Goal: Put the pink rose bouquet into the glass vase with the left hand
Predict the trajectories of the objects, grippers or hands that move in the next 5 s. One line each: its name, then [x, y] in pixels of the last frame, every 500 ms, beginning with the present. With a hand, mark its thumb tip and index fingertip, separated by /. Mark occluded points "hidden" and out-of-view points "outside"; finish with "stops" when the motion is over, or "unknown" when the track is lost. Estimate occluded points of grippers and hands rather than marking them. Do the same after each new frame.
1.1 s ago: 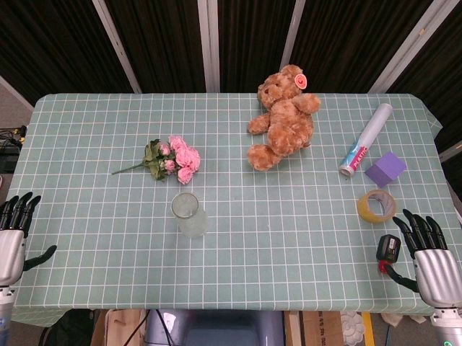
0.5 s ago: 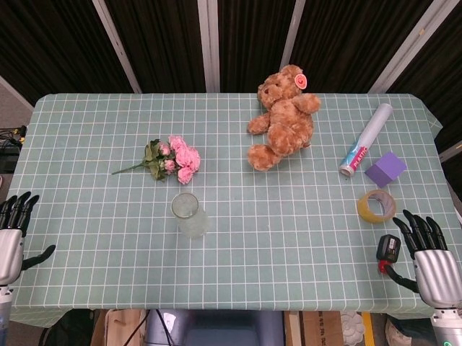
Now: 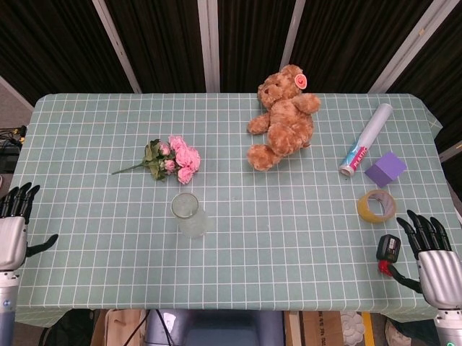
pink rose bouquet: [168, 159] [168, 159] [168, 159] [168, 159] [168, 159] [169, 160] [170, 159] [166, 144] [152, 138] [141, 144] [173, 167]
left robot hand: [58, 235]/[39, 186] [87, 197]/[79, 147] [115, 177]/[110, 129] [139, 179]/[138, 134] [156, 181]/[155, 137] [167, 179]/[167, 138] [171, 173]/[173, 140] [166, 159]/[164, 124] [147, 159]/[145, 123] [128, 171]/[130, 138] [153, 193]/[159, 159]

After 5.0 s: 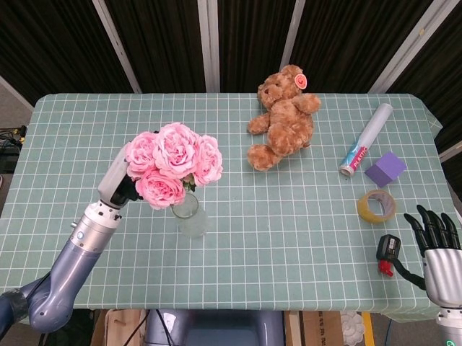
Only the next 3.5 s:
pink rose bouquet: [173, 167] [190, 175] [192, 180] [194, 194] [179, 202] [166, 203] stops
left robot hand: [153, 193]/[159, 159] [172, 200]/[178, 160] [177, 203]/[180, 161] [176, 215]/[185, 168] [161, 222]/[174, 169] [137, 224]/[156, 159] [88, 221]/[75, 164] [40, 249]/[13, 197]

